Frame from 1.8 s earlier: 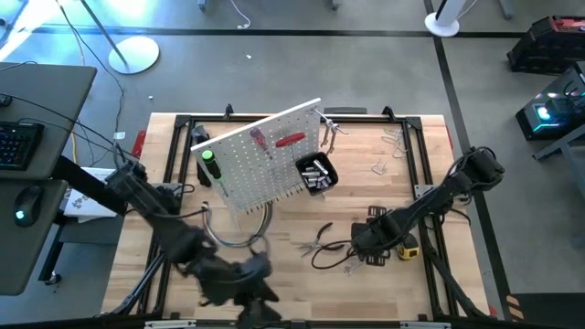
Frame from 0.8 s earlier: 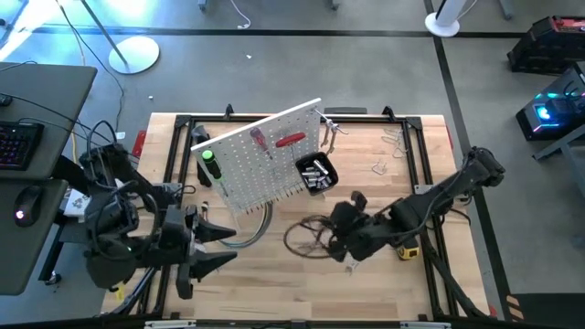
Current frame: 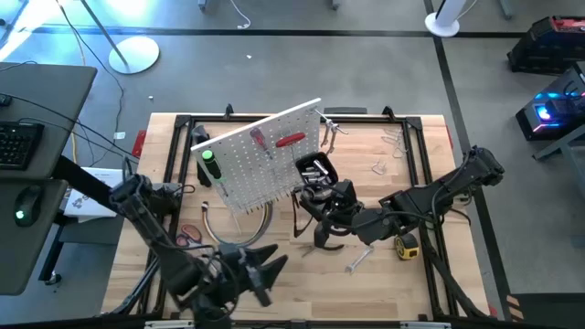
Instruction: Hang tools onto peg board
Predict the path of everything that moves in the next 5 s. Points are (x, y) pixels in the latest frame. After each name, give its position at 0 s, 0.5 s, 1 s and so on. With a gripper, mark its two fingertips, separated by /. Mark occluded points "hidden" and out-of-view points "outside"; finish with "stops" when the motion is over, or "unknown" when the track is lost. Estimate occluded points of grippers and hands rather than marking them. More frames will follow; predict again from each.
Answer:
black-framed safety glasses: (304, 214) (304, 214) (303, 212) (302, 212) (300, 211) (294, 210) (286, 222) (279, 243) (282, 251) (282, 240) (276, 221)
robot's left gripper: (278, 244)/(288, 254) (280, 230)/(292, 242) (285, 233)/(297, 251) (281, 231)/(291, 250) (292, 223)/(299, 234) (289, 221)/(290, 222) (271, 231)/(272, 232) (260, 253)/(260, 254) (256, 252)/(256, 253) (275, 237)/(275, 238) (272, 213)/(273, 214)
robot's right gripper: (300, 202)/(301, 200) (300, 200)/(301, 199) (298, 198)/(299, 197) (297, 197)/(298, 196) (295, 197)/(296, 196) (294, 201)/(297, 195) (297, 210)/(301, 199) (304, 225)/(306, 212) (325, 231)/(328, 219) (336, 230)/(340, 218) (333, 242)/(338, 232)

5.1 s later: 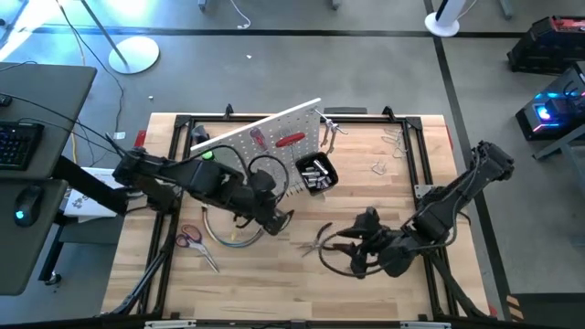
black-framed safety glasses: (275, 218) (286, 222) (294, 216) (295, 213) (295, 213) (296, 214) (296, 215) (296, 214) (288, 216) (279, 215) (278, 209)
robot's left gripper: (273, 213)/(274, 213) (281, 214)/(281, 215) (285, 206)/(286, 206) (287, 207)/(287, 208) (286, 207)/(287, 207) (287, 208)/(288, 208) (286, 208)/(288, 209) (280, 212)/(282, 213) (249, 200)/(251, 202) (238, 230)/(239, 234) (233, 244)/(234, 248)
robot's right gripper: (332, 245)/(336, 234) (306, 254)/(307, 240) (290, 244)/(292, 231) (287, 231)/(291, 219) (291, 234)/(293, 224) (289, 231)/(290, 224) (289, 233)/(290, 230) (293, 236)/(294, 233) (282, 236)/(283, 233) (272, 233)/(272, 230) (272, 221)/(273, 218)

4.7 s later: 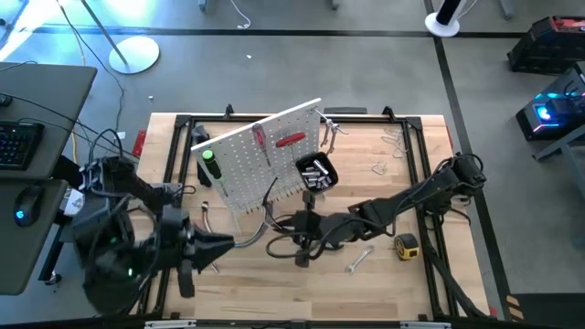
black-framed safety glasses: (278, 212) (279, 207) (279, 207) (275, 204) (274, 206) (273, 207) (274, 194) (276, 201) (278, 202) (279, 202) (278, 195)
robot's right gripper: (274, 229)/(274, 226) (272, 223)/(273, 221) (273, 220)/(273, 217) (267, 220)/(267, 219) (265, 215)/(265, 214) (266, 223)/(267, 222) (267, 206)/(267, 205) (271, 215)/(271, 214) (272, 213)/(273, 211) (275, 218)/(275, 217) (273, 202)/(273, 200)

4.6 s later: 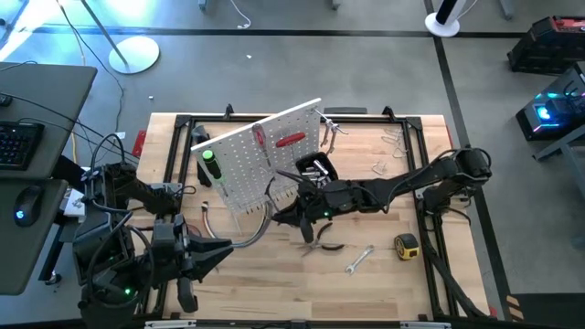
black-framed safety glasses: (279, 202) (277, 194) (276, 186) (280, 187) (283, 183) (285, 181) stops
white pegboard: (262, 157) (263, 155) (263, 154) (265, 153) (269, 151) stops
robot's left gripper: (232, 242)/(233, 247) (232, 242)/(233, 247) (232, 242)/(233, 247) (232, 242)/(233, 247) (232, 241)/(234, 246) (233, 242)/(234, 247) (234, 246)/(235, 251) (234, 247)/(235, 252) (234, 250)/(236, 255) stops
robot's right gripper: (275, 218)/(275, 216) (273, 202)/(274, 200) (271, 196)/(271, 195) (277, 202)/(277, 201) (278, 193)/(278, 191) (278, 189)/(280, 186) (278, 189)/(280, 185) (280, 181)/(282, 180) (280, 182)/(283, 183) (289, 184)/(293, 186) (301, 210)/(305, 208)

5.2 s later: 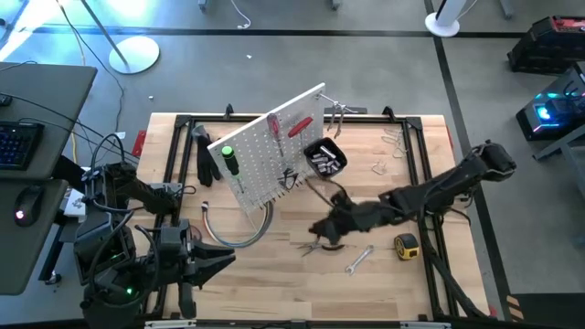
silver wrench: (359, 260) (359, 260) (359, 260) (359, 260) (360, 261) (360, 261) (358, 263) (357, 263) (360, 259) (359, 252) (350, 252)
robot's left gripper: (235, 251)/(236, 256) (237, 240)/(238, 245) (246, 240)/(247, 244) (245, 246)/(246, 251) (247, 244)/(248, 248) (249, 240)/(251, 245) (249, 242)/(251, 246) (249, 242)/(251, 246) (250, 242)/(251, 247) (242, 251)/(242, 256) (263, 273)/(263, 279)
robot's right gripper: (309, 230)/(312, 226) (369, 232)/(369, 232) (378, 266)/(376, 251) (374, 251)/(373, 240) (370, 249)/(370, 238) (369, 247)/(370, 236) (365, 251)/(366, 240) (365, 250)/(367, 240) (369, 246)/(370, 239) (374, 237)/(374, 236) (356, 227)/(356, 227)

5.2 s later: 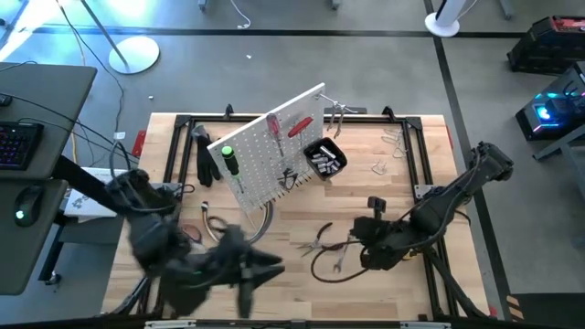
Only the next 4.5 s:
silver wrench: (344, 254) (343, 259) (340, 252) (339, 249) (338, 247) (334, 236) (334, 225) (349, 224) (353, 218) (359, 211)
robot's left gripper: (284, 259)/(287, 267) (325, 247)/(333, 253) (330, 256)/(340, 260) (334, 257)/(343, 261) (331, 253)/(332, 254) (328, 246)/(328, 246) (349, 226)/(349, 227) (354, 222)/(354, 223) (357, 219)/(357, 220) (348, 210)/(350, 215)
robot's right gripper: (351, 232)/(351, 232) (345, 235)/(345, 235) (341, 235)/(341, 235) (338, 232)/(338, 232) (338, 231)/(338, 231) (349, 227)/(350, 213) (357, 231)/(358, 220) (358, 229)/(356, 217) (348, 223)/(346, 213) (346, 214)/(346, 214)

